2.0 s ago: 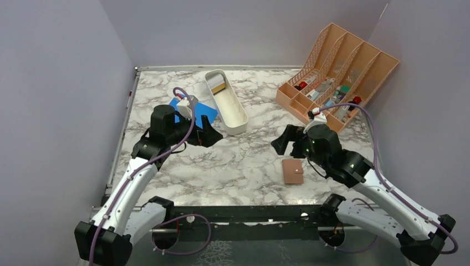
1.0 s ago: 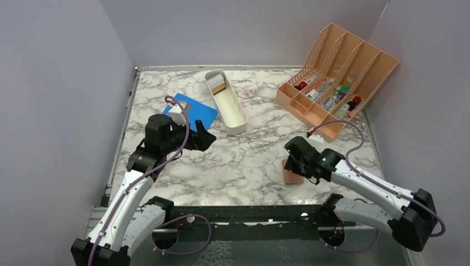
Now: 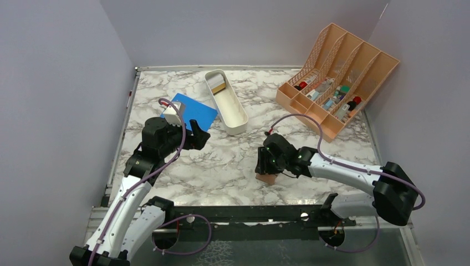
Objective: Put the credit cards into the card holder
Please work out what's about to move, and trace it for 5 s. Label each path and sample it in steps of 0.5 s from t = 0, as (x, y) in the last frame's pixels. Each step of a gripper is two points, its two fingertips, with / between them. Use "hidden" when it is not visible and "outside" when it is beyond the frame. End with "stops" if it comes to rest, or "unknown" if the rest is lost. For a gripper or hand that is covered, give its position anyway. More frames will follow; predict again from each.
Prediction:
brown card holder with blue sleeves: (268, 173) (268, 172) (268, 171) (255, 164) (250, 168) (245, 174) (249, 174) (252, 174) (254, 175) (250, 176) (243, 176)
robot's left gripper: (193, 131)/(209, 134) (190, 130)/(207, 132) (190, 130)/(206, 132) (193, 133)/(207, 133) (206, 146)/(217, 144) (216, 147)/(226, 147) (224, 159)/(234, 159) (231, 164)/(242, 163) (238, 170)/(249, 170) stops
robot's right gripper: (257, 170)/(265, 169) (265, 168)/(273, 168) (272, 167)/(272, 167) (262, 158)/(262, 158) (252, 160)/(252, 160) (248, 158)/(248, 158) (259, 162)/(259, 162) (274, 172)/(274, 172) (273, 171)/(273, 171) (259, 168)/(259, 168) (257, 166)/(257, 166)

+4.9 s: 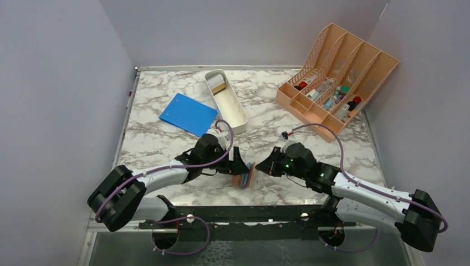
robot's left gripper: (238, 169)/(249, 170) (235, 170)/(247, 171) (234, 169)/(246, 171) (239, 170)/(240, 170) (241, 168)/(241, 168) (241, 167)/(241, 167) (238, 167)/(243, 168) (236, 167)/(245, 168) (235, 169)/(246, 170) (233, 171)/(241, 172) (232, 172)/(235, 173)
robot's right gripper: (257, 166)/(257, 166) (256, 165)/(256, 165) (257, 164)/(257, 164) (263, 167)/(264, 167) (257, 167)/(263, 167) (253, 174)/(256, 174) (253, 176)/(257, 176) (249, 174)/(252, 174) (243, 174)/(246, 174) stops

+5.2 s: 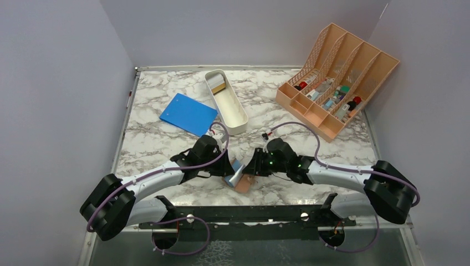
brown card holder with blue sleeves: (239, 177) (241, 176) (241, 176) (240, 176) (237, 174) (231, 172) (231, 170) (233, 167) (234, 163) (237, 162) (239, 160)
gold credit card with black stripe: (218, 88) (218, 88) (218, 88) (218, 88) (218, 88) (218, 88) (222, 91) (233, 98) (243, 106) hidden hidden
white oblong tray: (226, 101) (226, 101) (226, 101) (226, 101) (226, 101) (226, 101) (230, 105) (240, 113) (250, 121) (256, 125) (261, 129)
stack of grey cards: (215, 81) (215, 81) (215, 81) (215, 81) (215, 81) (215, 81) (219, 84) (230, 91) (240, 98) (246, 104) (252, 109)
robot's left gripper: (232, 172)/(234, 172) (233, 171)/(235, 171) (233, 171)/(233, 171) (236, 172)/(236, 172) (229, 169)/(229, 169) (222, 167)/(222, 167) (222, 166)/(222, 166) (222, 166)/(222, 166) (224, 159)/(224, 159) (236, 147)/(236, 147) (237, 145)/(237, 145)
robot's right gripper: (243, 172)/(246, 172) (249, 178)/(252, 178) (249, 177)/(252, 177) (249, 177)/(252, 177) (243, 158)/(253, 158) (233, 117)/(246, 116) (239, 114)/(245, 113) (251, 119)/(252, 119) (271, 136)/(272, 136) (285, 157)/(288, 157) (282, 151)/(291, 151)

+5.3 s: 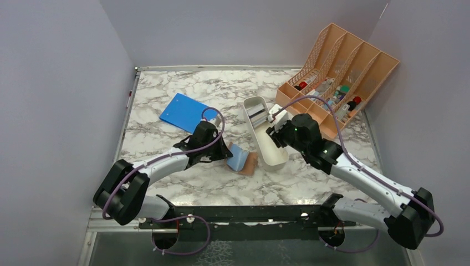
brown card holder with blue sleeves: (241, 159) (240, 164) (239, 167) (239, 169) (239, 169) (239, 169) (239, 169) (240, 169) (240, 169) (244, 175) (244, 182)
gold credit card with black stripe: hidden hidden hidden hidden hidden hidden hidden hidden hidden (261, 108) (247, 170)
robot's left gripper: (232, 155)/(232, 155) (229, 161)/(229, 161) (229, 164)/(229, 164) (229, 163)/(229, 163) (229, 163)/(229, 163) (229, 163)/(229, 163) (229, 163)/(229, 163) (229, 163)/(229, 163) (230, 163)/(230, 163) (233, 171)/(234, 171) (233, 183)/(235, 182)
robot's right gripper: (268, 133)/(275, 125) (264, 123)/(266, 114) (260, 129)/(259, 121) (255, 123)/(254, 115) (254, 118)/(253, 110) (256, 114)/(255, 109) (255, 111)/(255, 108) (256, 109)/(256, 108) (260, 107)/(260, 107) (263, 106)/(263, 106) (248, 170)/(248, 170)

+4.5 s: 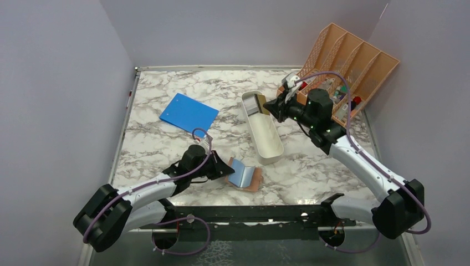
brown card holder with blue sleeves: (244, 175) (245, 181) (240, 184) (243, 179) (247, 182) (246, 184) stops
gold credit card with black stripe: (262, 104) (247, 169) (251, 181) (250, 177) (246, 176) (253, 179) (253, 178) (246, 173) (246, 174) (253, 181) (256, 187)
robot's left gripper: (233, 170)/(234, 170) (234, 182)/(235, 181) (229, 186)/(231, 185) (234, 176)/(234, 176) (236, 182)/(236, 182) (237, 183)/(237, 183) (236, 184)/(236, 184) (236, 183)/(236, 183) (236, 183)/(236, 183) (235, 183)/(235, 183) (227, 187)/(232, 187)
robot's right gripper: (264, 105)/(264, 105) (249, 167)/(249, 167) (253, 179)/(253, 179) (252, 175)/(252, 175) (247, 173)/(247, 173) (253, 176)/(253, 176) (257, 176)/(257, 176) (244, 169)/(244, 169) (246, 172)/(246, 172) (251, 174)/(251, 174) (258, 186)/(258, 186)

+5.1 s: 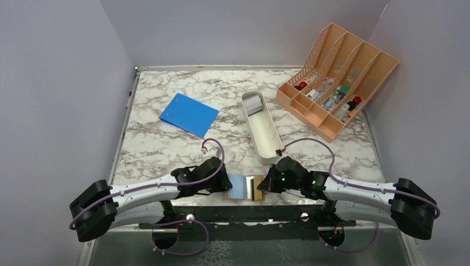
brown card holder with blue sleeves: (245, 187) (246, 189) (249, 191) (250, 191) stops
robot's left gripper: (226, 186)/(231, 185) (231, 186)/(231, 186) (233, 188)/(233, 188) (233, 189)/(233, 189) (234, 189)/(234, 189) stops
robot's right gripper: (259, 187)/(259, 187) (257, 188)/(257, 188) (258, 188)/(258, 188) (257, 188)/(257, 189) (255, 188)/(257, 189) (254, 187)/(259, 189) (256, 188)/(262, 189) (252, 188)/(256, 189) (249, 188)/(254, 189) stops

